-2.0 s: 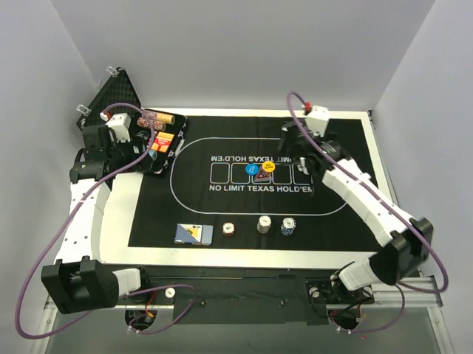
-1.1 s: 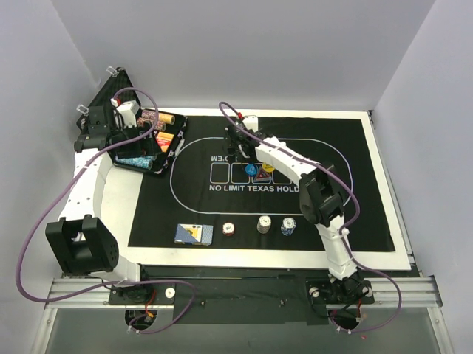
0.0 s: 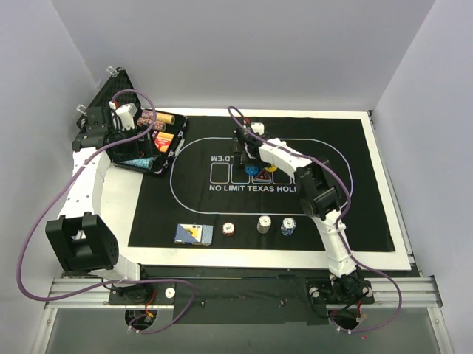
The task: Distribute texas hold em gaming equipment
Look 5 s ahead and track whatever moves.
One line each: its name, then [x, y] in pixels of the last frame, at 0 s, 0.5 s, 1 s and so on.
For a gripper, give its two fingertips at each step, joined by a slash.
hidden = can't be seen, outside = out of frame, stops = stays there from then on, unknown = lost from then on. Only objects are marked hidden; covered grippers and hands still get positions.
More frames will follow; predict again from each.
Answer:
blue round blind button: [252, 170] [245, 173] [217, 188] [199, 192] [181, 197] [174, 198] stops
left gripper: [155, 152]/[152, 139] [155, 152]/[152, 139] [152, 152]/[148, 139] [149, 154]/[145, 140] [146, 156]/[142, 142] stops
right gripper: [246, 167]/[256, 164] [239, 174]/[250, 170] [212, 189]/[222, 184] [207, 189]/[218, 185] [202, 189]/[213, 185] [216, 184]/[228, 181] [245, 176]/[256, 174] [264, 169]/[276, 168] [264, 168]/[275, 167] [265, 166]/[276, 165] [273, 158]/[285, 157]

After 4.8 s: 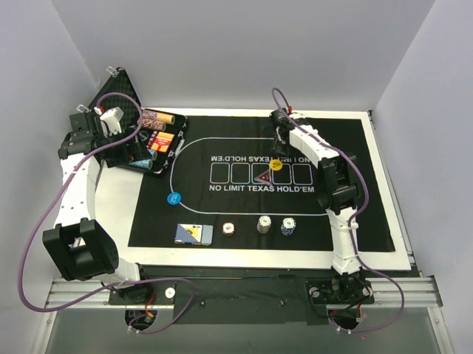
yellow round blind button: [276, 164] [275, 170] [276, 170] [276, 169] [276, 166] hidden [277, 162] [280, 152] [286, 144] hidden [288, 142]
right gripper: [275, 154]/[286, 153] [270, 165]/[282, 164] [269, 171]/[281, 169] [270, 170]/[281, 169] [270, 165]/[282, 164] [266, 169]/[278, 168] [270, 165]/[281, 164] [274, 152]/[286, 152] [281, 145]/[292, 144] [265, 165]/[277, 164] [258, 176]/[271, 175]

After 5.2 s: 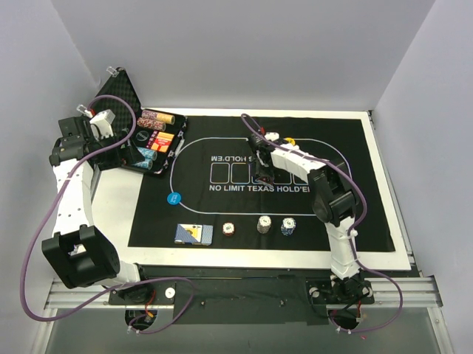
red and black triangular marker: [265, 179] [283, 187] [310, 198] [325, 208] [332, 212] hidden hidden hidden hidden hidden hidden
right gripper: [258, 178]/[271, 177] [277, 185]/[287, 184] [301, 191]/[311, 190] [306, 191]/[317, 190] [284, 195]/[296, 192] [243, 212]/[254, 208] [218, 227]/[229, 222] [223, 232]/[233, 226] [223, 232]/[233, 226] [221, 230]/[231, 224] [205, 219]/[214, 213]

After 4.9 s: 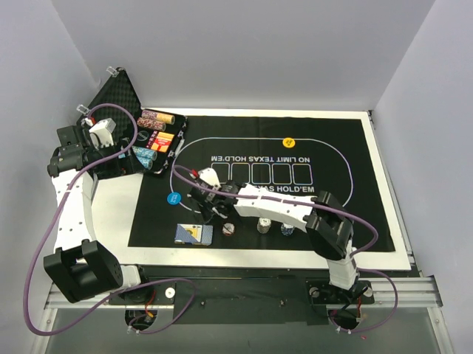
right gripper: [207, 221]/[217, 215] [189, 207]/[197, 201] [187, 204]/[196, 198] [185, 201]/[194, 194] [212, 208]/[224, 202] [221, 230]/[233, 224] [222, 233]/[233, 227] [222, 233]/[233, 227] [222, 232]/[233, 226] [224, 230]/[234, 224] [245, 192]/[256, 187]

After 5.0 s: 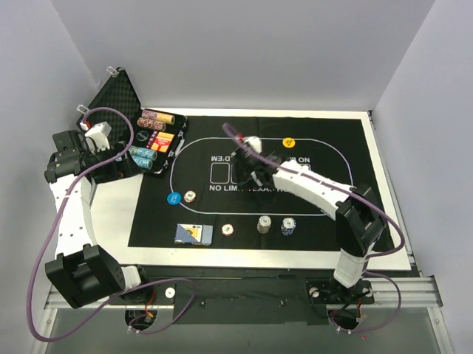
right gripper: [247, 189]/[257, 184] [297, 146]/[308, 145] [297, 147]/[308, 146] [291, 146]/[304, 145] [260, 171]/[273, 168] [222, 213]/[234, 208] [222, 222]/[234, 217] [222, 230]/[234, 225] [223, 233]/[234, 227] [223, 234]/[234, 228] [227, 232]/[237, 226]

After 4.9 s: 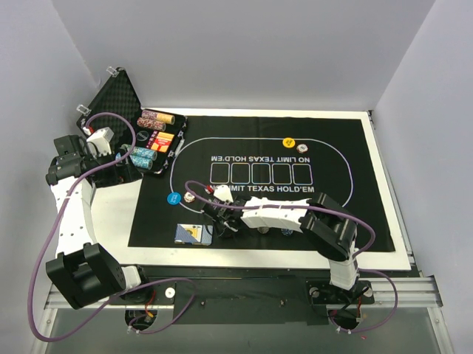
grey and white poker chips: [264, 222] [264, 222] [264, 222] [264, 222] [264, 222] [264, 222] [264, 222] [264, 222] [264, 222] [264, 222] [260, 212]
right gripper: [223, 233]/[234, 227] [251, 225]/[262, 220] [279, 217]/[290, 214] [303, 210]/[315, 208] [307, 210]/[319, 208] [293, 210]/[306, 207] [259, 210]/[271, 206] [258, 216]/[270, 211] [258, 222]/[269, 217] [258, 224]/[269, 220] [255, 214]/[265, 210]

